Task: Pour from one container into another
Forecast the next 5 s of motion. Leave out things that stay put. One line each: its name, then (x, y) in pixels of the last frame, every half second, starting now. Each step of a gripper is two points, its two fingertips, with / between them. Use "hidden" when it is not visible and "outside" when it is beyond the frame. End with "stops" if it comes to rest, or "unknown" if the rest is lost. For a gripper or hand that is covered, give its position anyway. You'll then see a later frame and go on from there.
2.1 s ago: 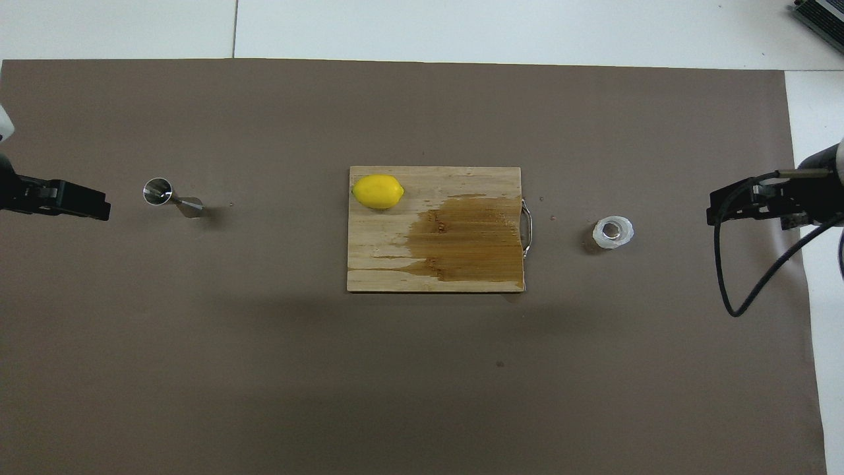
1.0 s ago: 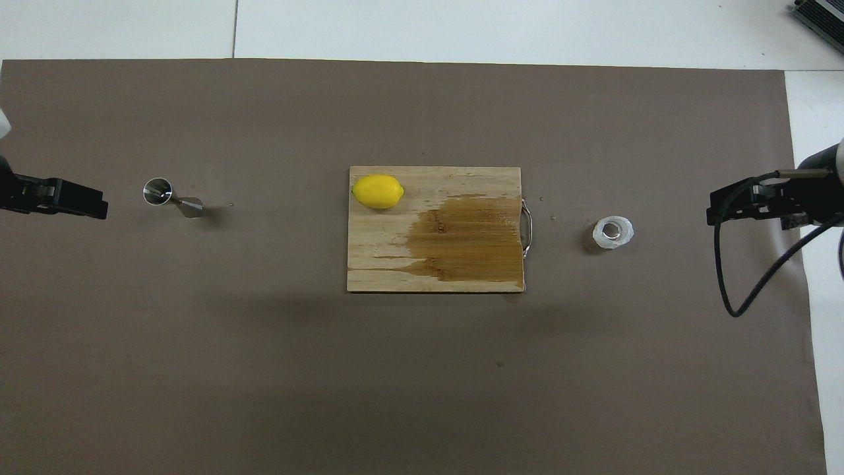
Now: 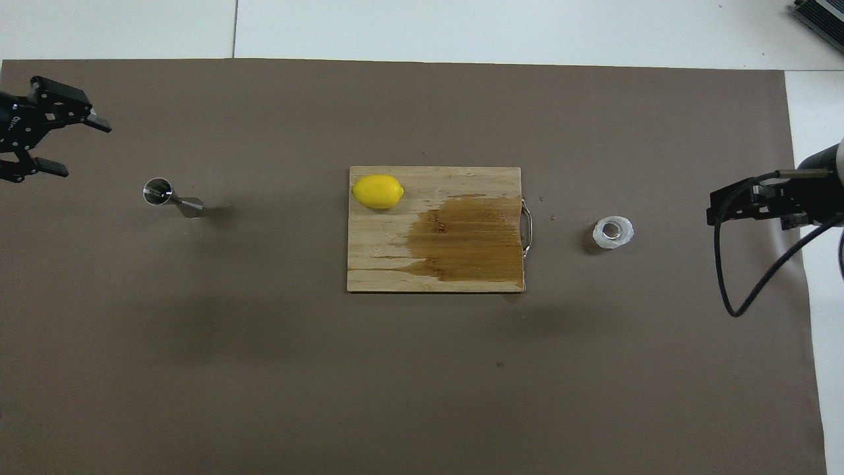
metal jigger: (173, 198) (173, 198) (173, 198) (173, 198) (173, 198) (173, 200) (173, 206) (173, 192) (213, 182) (298, 179) (367, 185)
robot's left gripper: (102, 126)/(62, 168) (118, 115)/(103, 165) (127, 122)/(132, 171) (139, 157)/(144, 202) (173, 180)/(173, 225) (177, 180)/(179, 226) (186, 198)/(187, 211) (188, 190)/(189, 196) (231, 176)/(231, 182) (320, 175)/(320, 181) (415, 178)/(416, 184)

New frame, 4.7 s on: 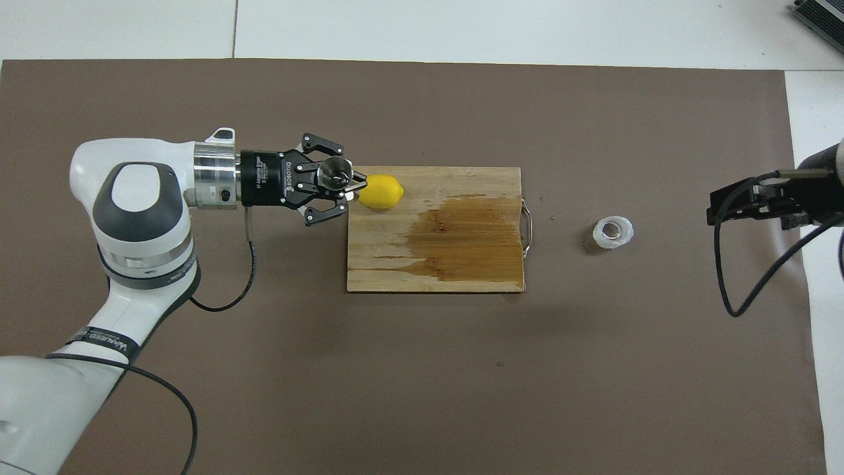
metal jigger: (343, 179) (388, 190) (429, 202) (445, 219) (446, 221) (443, 220) (436, 221) stops
robot's left gripper: (366, 176)/(366, 182) (441, 184)/(443, 191) (452, 195)/(453, 201) (464, 215)/(466, 221) (460, 212)/(462, 220) (449, 187)/(460, 231) (449, 192)/(454, 242) (442, 204)/(440, 255) (422, 199)/(406, 248) (386, 191)/(350, 227) (322, 199)/(272, 214)
robot's right gripper: (784, 221)/(713, 216) (784, 221)/(713, 216) (784, 221)/(713, 216) (784, 221)/(713, 216) (784, 221)/(713, 216) (784, 221)/(713, 216) (784, 221)/(713, 216) (784, 221)/(713, 216) (833, 229)/(761, 217) (814, 230)/(755, 252) (784, 207)/(756, 252)

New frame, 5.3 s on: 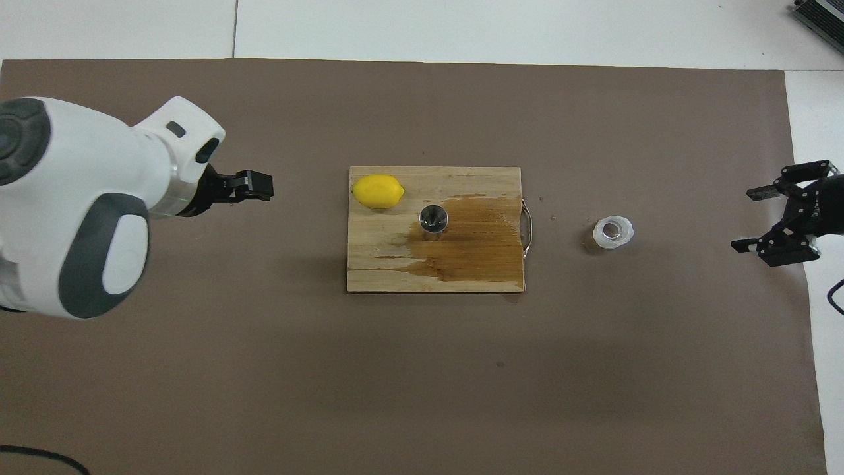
small translucent cup: (613, 232) (613, 232) (613, 232) (613, 232) (612, 230) (606, 219) (563, 198) (506, 195) (477, 196) (457, 208) hidden
robot's left gripper: (264, 191)/(208, 200) (119, 180)/(50, 182) (102, 182)/(28, 180) (113, 214)/(42, 212) (112, 226)/(42, 224) stops
robot's right gripper: (751, 196)/(736, 244) (696, 198)/(693, 247) (648, 208)/(645, 254) (614, 208)/(611, 253) (602, 210)/(600, 245) (594, 204)/(592, 228) (552, 187)/(550, 214) (504, 185)/(498, 211) (480, 183)/(473, 210) (474, 187)/(468, 214) (465, 199)/(461, 226)

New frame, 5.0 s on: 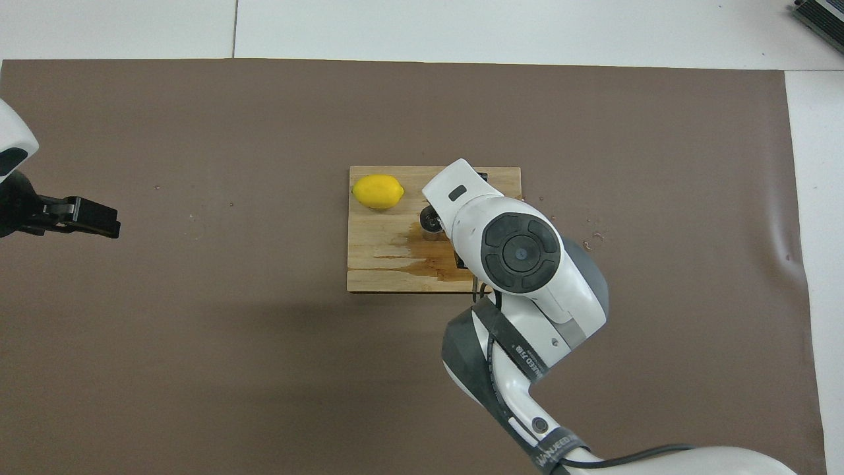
small translucent cup: hidden hidden hidden (526, 168) (573, 182) (620, 210) (621, 229) (609, 234) stops
robot's right gripper: (465, 198)/(461, 226) (466, 198)/(462, 226) (469, 187)/(461, 216) (509, 156)/(503, 187) (561, 165)/(554, 194) (617, 197)/(613, 223) (600, 218)/(597, 242) (609, 206)/(605, 252) (665, 219)/(664, 266) (672, 221)/(659, 263) (672, 216)/(638, 247)

